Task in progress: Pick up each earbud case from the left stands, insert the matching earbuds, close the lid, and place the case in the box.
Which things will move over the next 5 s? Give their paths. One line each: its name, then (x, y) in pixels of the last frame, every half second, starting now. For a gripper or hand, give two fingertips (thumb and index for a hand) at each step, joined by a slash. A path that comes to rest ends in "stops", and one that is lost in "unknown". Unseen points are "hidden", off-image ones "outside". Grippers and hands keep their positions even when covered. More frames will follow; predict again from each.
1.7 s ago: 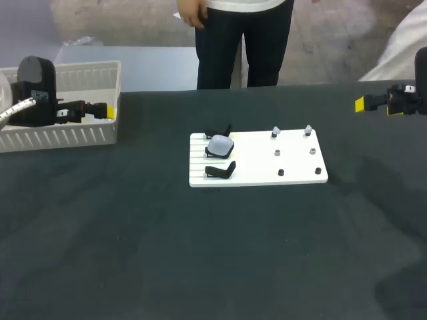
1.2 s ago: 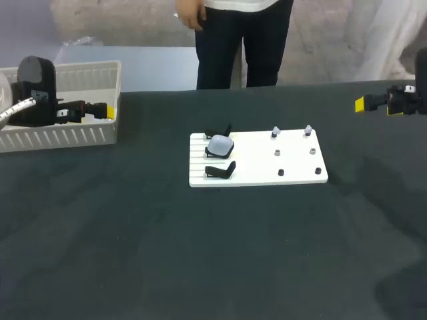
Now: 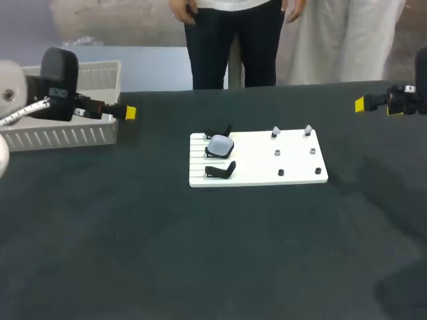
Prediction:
hand on the left: (196, 13)/(194, 24) (205, 12)/(203, 23) (214, 11)/(212, 21) (210, 11)/(209, 21) stops
hand on the right: (283, 11)/(288, 22) (285, 7)/(289, 18) (288, 4)/(290, 13) (289, 3)/(291, 11) (290, 2)/(292, 11) (292, 3)/(292, 14) (292, 3)/(292, 12) stops
robot's left gripper: (103, 107)/(131, 113) (128, 102)/(145, 124) (136, 97)/(138, 130) (156, 109)/(158, 141) (184, 120)/(188, 152) (191, 120)/(194, 152) (193, 119)/(196, 150) (192, 119)/(196, 148) (201, 124)/(206, 153) (212, 129)/(217, 156) (216, 135)/(218, 156)

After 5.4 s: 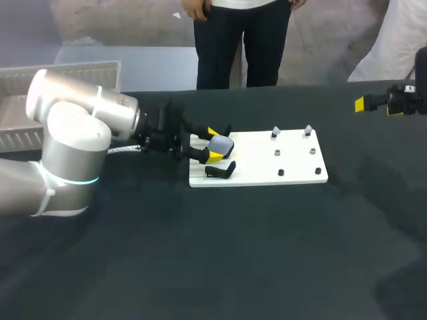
pale lavender earbud case: (220, 145) (220, 145) (221, 145) (220, 143) (217, 130) (218, 112) (235, 105) (245, 105) (241, 100) (235, 92) (229, 88)
hand on the left: (209, 11)/(207, 21) (211, 11)/(207, 21) (211, 11)/(208, 21) (212, 13)/(209, 23) outside (230, 18)/(226, 29) (219, 11)/(216, 21) (225, 10)/(223, 22) (230, 12)/(228, 23) (234, 13)/(231, 23) (228, 13)/(225, 23)
robot's left gripper: (220, 140)/(221, 157) (220, 142)/(221, 156) (221, 145)/(222, 154) (222, 147)/(222, 153) (218, 131)/(218, 138) (221, 113)/(222, 119) (238, 105)/(239, 112) (248, 107)/(249, 114) (250, 107)/(252, 115) (245, 101)/(246, 108) (229, 88)/(230, 96)
robot's right gripper: (358, 108)/(388, 111) (358, 108)/(388, 111) (358, 108)/(388, 111) (358, 108)/(388, 111) (358, 108)/(388, 111) (331, 108)/(361, 109) (292, 111)/(322, 109) (268, 112)/(296, 108) (256, 108)/(283, 104) (270, 99)/(297, 94) (297, 115)/(330, 106)

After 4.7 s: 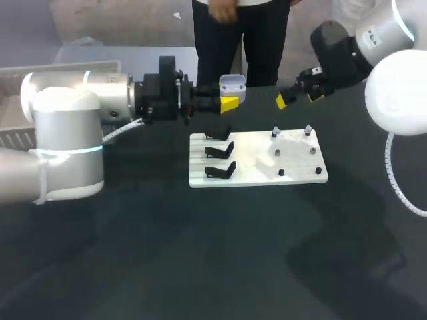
pale lavender earbud case: (232, 89) (227, 88) (222, 86) stops
pale lavender earbud: (308, 130) (308, 130) (308, 130) (308, 130) (308, 130) (308, 130) (308, 130) (308, 130) (308, 130) hidden (310, 112)
hand on the left: (236, 14)/(232, 23) (224, 13)/(220, 23) (212, 12)/(209, 23) (211, 11)/(207, 23) (212, 11)/(209, 22) (213, 10)/(210, 22) (214, 10)/(210, 21) (218, 10)/(215, 21) (223, 10)/(220, 21) outside (246, 5)/(249, 12)
robot's left gripper: (237, 93)/(238, 100) (228, 89)/(229, 97) (226, 89)/(227, 97) stops
robot's right gripper: (281, 105)/(310, 98) (305, 119)/(339, 109) (305, 122)/(341, 110) (304, 131)/(339, 117) (298, 134)/(333, 119) (306, 133)/(325, 124) (304, 136)/(319, 128) (304, 136)/(317, 129) (305, 134)/(317, 129) (308, 131)/(314, 129) (308, 111)/(314, 108)

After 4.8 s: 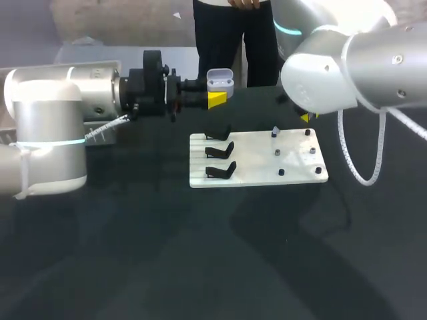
pale lavender earbud: (311, 115) (309, 107) (306, 98) (303, 91) (290, 85) (261, 69) (236, 62) (224, 68) (221, 71) (222, 74) (223, 76)
hand on the left: (254, 2)/(258, 8) (236, 10)/(237, 18) (218, 18)/(217, 27) (199, 22)/(197, 32) (183, 14)/(182, 23) (189, 17)/(187, 26) (192, 17)/(192, 26) (195, 18)/(196, 28) outside outside outside
robot's right gripper: (309, 120)/(315, 117) (305, 100)/(312, 97) (300, 90)/(307, 87) (302, 93)/(309, 91) (290, 89)/(299, 89) (261, 65)/(270, 66) (234, 63)/(242, 64) (224, 69)/(233, 69) (222, 71)/(230, 71) (222, 75)/(230, 75) (223, 77)/(231, 77)

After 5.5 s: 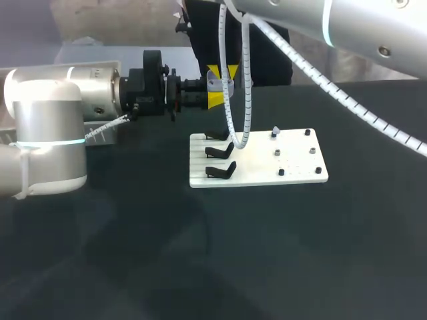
robot's right gripper: (225, 76)/(233, 77) (224, 78)/(232, 78) (224, 82)/(232, 82) (223, 83)/(231, 83) (217, 78)/(232, 78) (222, 77)/(265, 72) (251, 94)/(298, 90) (257, 108)/(302, 106) (256, 107)/(300, 110) (262, 122)/(301, 132) (261, 130)/(295, 140)

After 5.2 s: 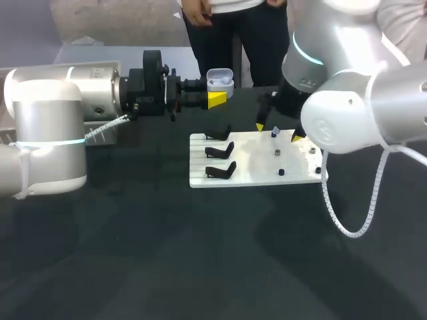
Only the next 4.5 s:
pale lavender earbud: (276, 131) (276, 131) (276, 131) (276, 131) (276, 131) (276, 129) (278, 118) (280, 107) (265, 90) (250, 72)
hand on the left: (211, 15)/(211, 25) (211, 16)/(212, 25) (212, 16)/(213, 25) (213, 16)/(213, 26) (213, 16)/(214, 26) outside outside (218, 9)/(216, 18) stops
robot's right gripper: (263, 131)/(293, 140) (270, 131)/(287, 136) (270, 133)/(285, 138) (270, 133)/(281, 136) (271, 133)/(281, 136) (274, 134)/(280, 136) (273, 125)/(279, 127) (278, 110)/(285, 110) (266, 97)/(274, 95) (249, 75)/(256, 72)

